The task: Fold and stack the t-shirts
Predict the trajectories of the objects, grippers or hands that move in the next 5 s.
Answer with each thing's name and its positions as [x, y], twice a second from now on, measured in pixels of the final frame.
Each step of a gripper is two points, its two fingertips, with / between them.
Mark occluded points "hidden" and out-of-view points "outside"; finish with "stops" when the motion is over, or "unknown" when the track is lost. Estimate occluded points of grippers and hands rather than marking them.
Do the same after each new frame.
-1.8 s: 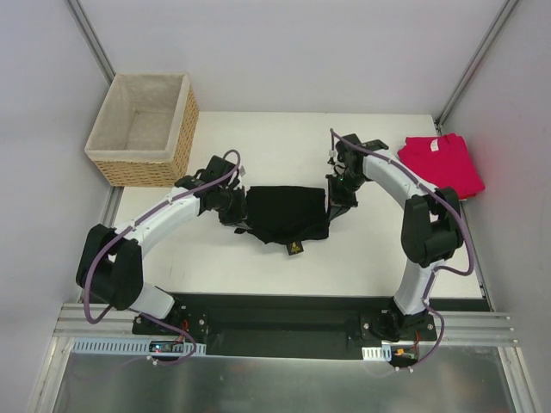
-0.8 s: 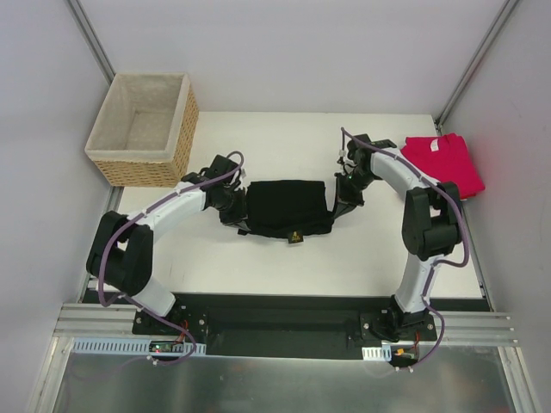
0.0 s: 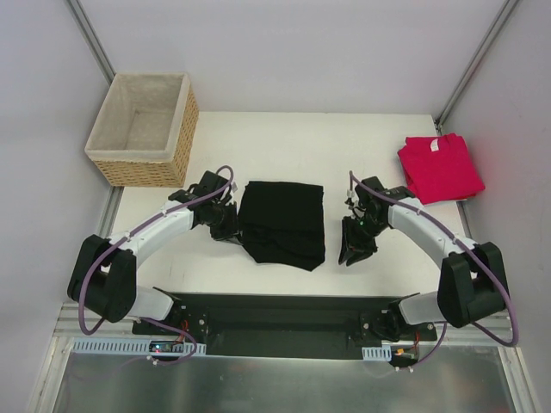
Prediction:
robot's left gripper: [241, 242]/[242, 242] [243, 233]/[251, 232] [234, 230]/[246, 228] [244, 218]/[254, 217] [245, 218]/[254, 217] [245, 219]/[254, 218] [246, 220]/[255, 220] [251, 221]/[251, 221] [251, 212]/[252, 212] [251, 203]/[251, 203] [249, 198]/[250, 198]
robot's right gripper: [340, 262]/[347, 263] [339, 246]/[345, 247] [334, 235]/[340, 236] [317, 233]/[322, 234] [316, 231]/[321, 231] [318, 228]/[323, 228] [318, 227]/[324, 227] [320, 228]/[320, 228] [324, 215]/[324, 215] [331, 204]/[331, 204] [333, 199]/[333, 199]

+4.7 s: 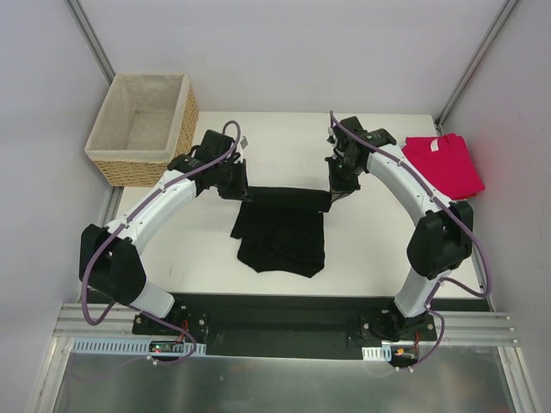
black t-shirt with daisy print: [282, 230] [281, 236] [281, 242] [279, 248] [275, 251] [273, 253] [273, 253] [274, 252] [278, 242] [283, 233] [287, 226]
robot's left gripper: [250, 198]/[251, 198] [249, 199]/[250, 199] [246, 218]/[247, 218] [243, 227]/[243, 227] [238, 238]/[239, 238] [221, 250]/[236, 249] [234, 220]/[237, 220] [247, 223]/[248, 223] [250, 243]/[250, 243] [269, 210]/[270, 210] [284, 198]/[285, 198]
robot's right gripper: [332, 200]/[332, 200] [333, 200]/[333, 200] [335, 220]/[335, 220] [329, 237]/[329, 237] [314, 265]/[315, 265] [314, 269]/[326, 267] [330, 236]/[337, 237] [305, 240]/[305, 240] [300, 243]/[300, 243] [311, 233]/[311, 233] [303, 244]/[303, 244]

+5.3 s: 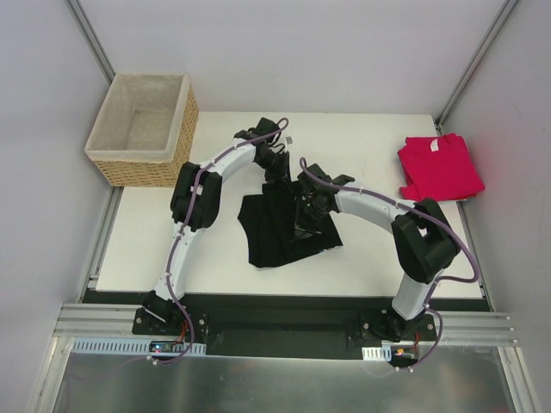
black t-shirt with daisy print: [288, 223] [288, 223] [288, 223] [288, 223] [288, 223] [290, 223] [313, 220] [353, 212] [356, 204] [299, 202] [288, 209]
robot's left gripper: [294, 191]/[295, 190] [288, 168]/[289, 167] [261, 200]/[267, 200] [259, 197]/[265, 197] [260, 210]/[264, 210] [262, 218]/[266, 217] [261, 218]/[265, 218] [258, 218]/[261, 218] [252, 214]/[255, 214] [219, 193]/[224, 192] [219, 197]/[224, 197]
robot's right gripper: [292, 240]/[292, 240] [295, 223]/[295, 223] [336, 215]/[348, 218] [333, 220]/[344, 221] [330, 222]/[341, 224] [331, 225]/[331, 225] [361, 223]/[361, 223] [394, 213]/[394, 213] [388, 180]/[388, 180] [280, 203]/[280, 203] [273, 233]/[281, 231]

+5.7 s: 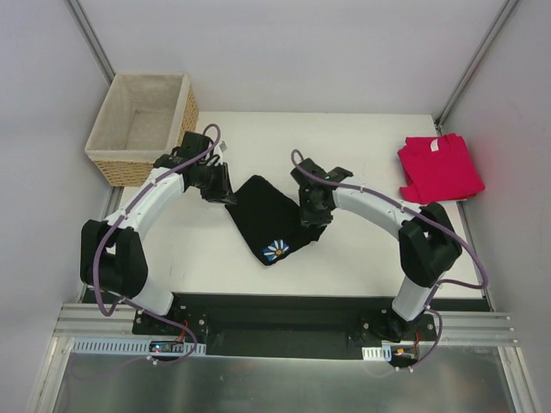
robot's left gripper: [233, 201]/[236, 201] [236, 201]/[239, 200] [240, 215]/[242, 214] [252, 226]/[254, 225] [253, 238]/[254, 238] [258, 236]/[260, 236] [249, 204]/[256, 203] [242, 198]/[248, 197] [244, 204]/[249, 204] stops
robot's right gripper: [306, 226]/[315, 226] [307, 221]/[316, 221] [306, 227]/[314, 228] [310, 232]/[310, 232] [307, 208]/[307, 208] [301, 192]/[306, 194] [314, 201]/[321, 203] [319, 214]/[326, 215] [316, 208]/[323, 210] [311, 212]/[317, 214] [311, 213]/[313, 214]

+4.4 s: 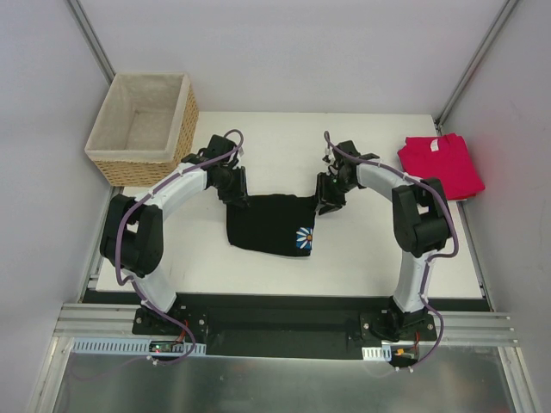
black t-shirt with daisy print: [272, 225] [270, 225] [271, 224] [271, 225] [271, 225] [271, 225] [271, 225] [274, 225] [284, 229] stops
robot's left gripper: [245, 205]/[250, 204] [244, 208]/[249, 207] [244, 209]/[248, 208] [242, 214]/[247, 214] [240, 211]/[248, 210] [215, 200]/[224, 198] [224, 202]/[232, 200] [240, 209]/[241, 209] [251, 213]/[254, 212] [238, 213]/[248, 212] [240, 201]/[244, 201]
robot's right gripper: [312, 211]/[319, 213] [310, 214]/[312, 214] [313, 201]/[314, 201] [311, 199]/[316, 200] [309, 209]/[316, 211] [306, 212]/[312, 214] [307, 208]/[313, 210] [307, 214]/[313, 215] [304, 218]/[311, 219] [307, 218]/[314, 219] [320, 210]/[325, 211]

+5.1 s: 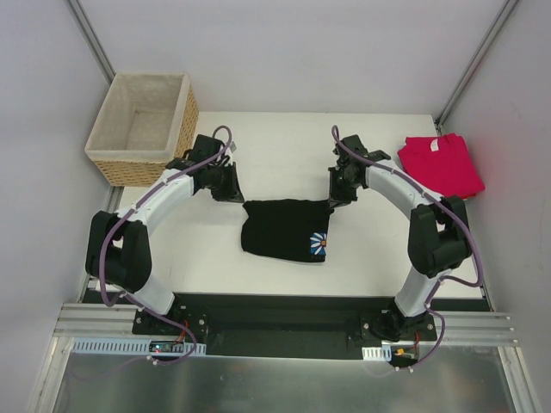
robot's left gripper: [244, 200]/[245, 200] [263, 200]/[264, 200] [267, 208]/[268, 208] [267, 206]/[267, 206] [248, 209]/[249, 209] [244, 202]/[245, 202] [238, 188]/[244, 187] [236, 202]/[241, 201] [244, 208]/[249, 208] [249, 210]/[253, 209] [254, 204]/[258, 203]
robot's right gripper: [328, 206]/[330, 207] [323, 207]/[323, 207] [319, 214]/[320, 215] [321, 219]/[321, 219] [322, 212]/[322, 212] [331, 194]/[332, 194] [388, 187]/[393, 188] [420, 192]/[426, 194] [393, 194]/[399, 194] [402, 187]/[406, 186] [398, 180]/[401, 178]

